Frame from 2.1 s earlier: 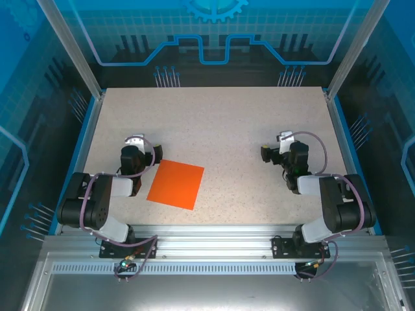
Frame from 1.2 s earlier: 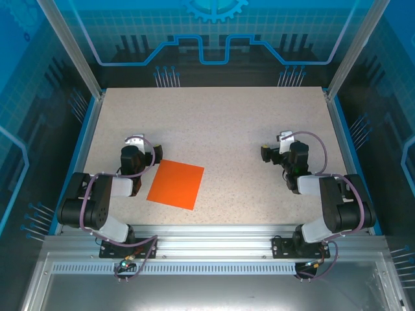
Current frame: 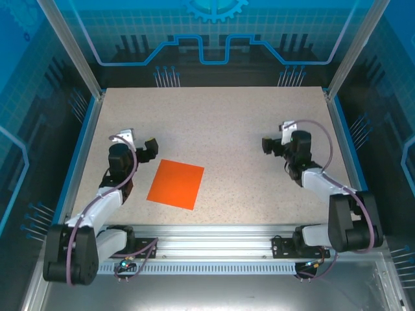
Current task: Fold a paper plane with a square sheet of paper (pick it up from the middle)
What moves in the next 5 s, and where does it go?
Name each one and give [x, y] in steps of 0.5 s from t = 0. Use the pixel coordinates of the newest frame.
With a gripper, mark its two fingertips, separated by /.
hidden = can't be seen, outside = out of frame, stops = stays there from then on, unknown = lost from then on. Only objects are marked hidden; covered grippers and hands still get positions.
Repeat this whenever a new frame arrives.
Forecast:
orange square paper sheet: [176, 184] [176, 184] [176, 184] [179, 186] [196, 186] [208, 184] [211, 183] [224, 178] [227, 176] stops
robot's left gripper: [129, 143]/[151, 139] [132, 156]/[150, 146] [131, 172]/[148, 159] [130, 175]/[147, 162] [143, 175]/[158, 163] [149, 176]/[165, 166] [156, 178]/[171, 169] [179, 174]/[196, 168] [170, 163]/[188, 157] [167, 168]/[185, 162] [173, 172]/[191, 166]
robot's right gripper: [267, 139]/[289, 135] [216, 155]/[234, 153] [163, 190]/[180, 183] [172, 200]/[188, 194] [203, 185]/[219, 183] [194, 169]/[210, 165] [194, 171]/[208, 169] [216, 162]/[231, 162] [209, 160]/[230, 153] [214, 175]/[235, 167] [216, 176]/[235, 167]

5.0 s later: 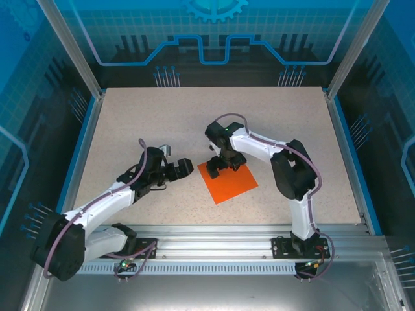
orange square paper sheet: [227, 176] [227, 176] [227, 176] [227, 176] [228, 175] [220, 165] [227, 174] [230, 177] stops
robot's left gripper: [173, 172]/[191, 166] [176, 176]/[194, 170] [178, 177]/[195, 171] [178, 176]/[196, 170] [178, 176]/[195, 170] [177, 174]/[195, 168] [182, 174]/[199, 169] [185, 175]/[202, 170] stops
robot's right gripper: [216, 176]/[235, 167] [216, 180]/[235, 171] [217, 180]/[235, 172] [218, 180]/[233, 173] [223, 176]/[230, 173] [219, 163]/[225, 164] [225, 173]/[237, 176] [234, 174]/[246, 176] [232, 177]/[246, 179] stops

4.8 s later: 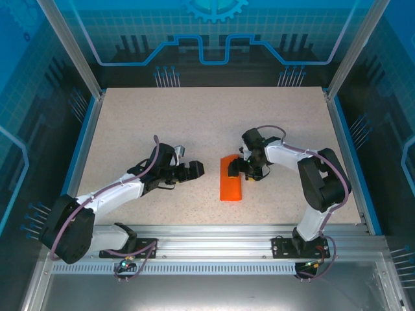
robot's left gripper: [186, 175]/[203, 171] [186, 176]/[203, 171] [186, 176]/[203, 171] [187, 176]/[204, 172] [187, 177]/[204, 173] [189, 177]/[206, 173] [194, 177]/[205, 174] [210, 178]/[210, 178] [221, 177]/[221, 177] [223, 178]/[224, 178] [224, 180]/[225, 180]

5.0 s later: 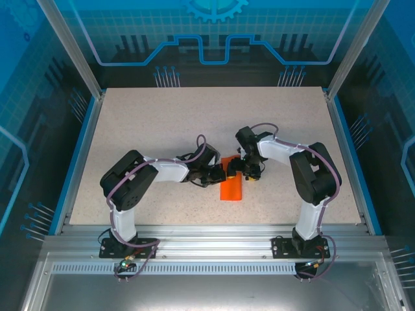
robot's right gripper: [231, 178]/[247, 180] [232, 175]/[248, 177] [232, 170]/[234, 170] [235, 178]/[237, 179] [236, 179]/[238, 180] [238, 187]/[240, 188] [236, 187]/[239, 188] [239, 194]/[241, 195] [239, 199]/[242, 200] [240, 201]/[243, 202] [242, 182]/[245, 183]

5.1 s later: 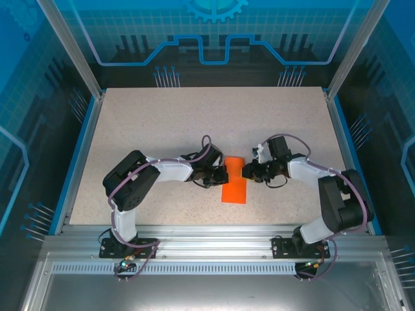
robot's left gripper: [226, 182]/[227, 182] [226, 182]/[227, 182] [226, 182]/[227, 182] [227, 182]/[227, 182] [227, 182]/[227, 182] [227, 182]/[227, 182] [227, 182]/[227, 182] [225, 178]/[231, 177] [213, 186]/[222, 184] stops
robot's right gripper: [241, 176]/[243, 177] [241, 178]/[243, 179] [240, 169]/[242, 170] [240, 167]/[242, 168] [241, 163]/[243, 164] [242, 157]/[244, 158] [242, 159]/[244, 161] [247, 155]/[252, 157] [245, 188]/[251, 190] [243, 190]/[249, 191] [241, 189]/[247, 191]

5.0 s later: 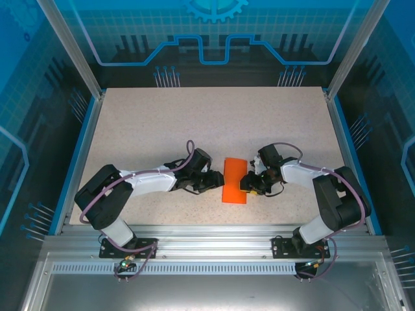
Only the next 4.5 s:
orange square paper sheet: [235, 181] [235, 181] [233, 180] [228, 177] [222, 170] [217, 159] [216, 173] [216, 179] stops
robot's left gripper: [214, 187]/[223, 184] [213, 188]/[222, 185] [213, 188]/[222, 185] [205, 180]/[214, 177] [193, 179]/[204, 175] [191, 178]/[202, 174] [190, 179]/[201, 174] [190, 180]/[200, 175] [190, 183]/[201, 178] [192, 185]/[204, 181]
robot's right gripper: [241, 189]/[247, 191] [241, 188]/[247, 190] [239, 185]/[242, 187] [231, 178]/[233, 178] [222, 172]/[224, 173] [219, 161]/[220, 162] [221, 177]/[224, 179] [226, 183]/[233, 184] [221, 183]/[227, 185] [222, 183]/[228, 185]

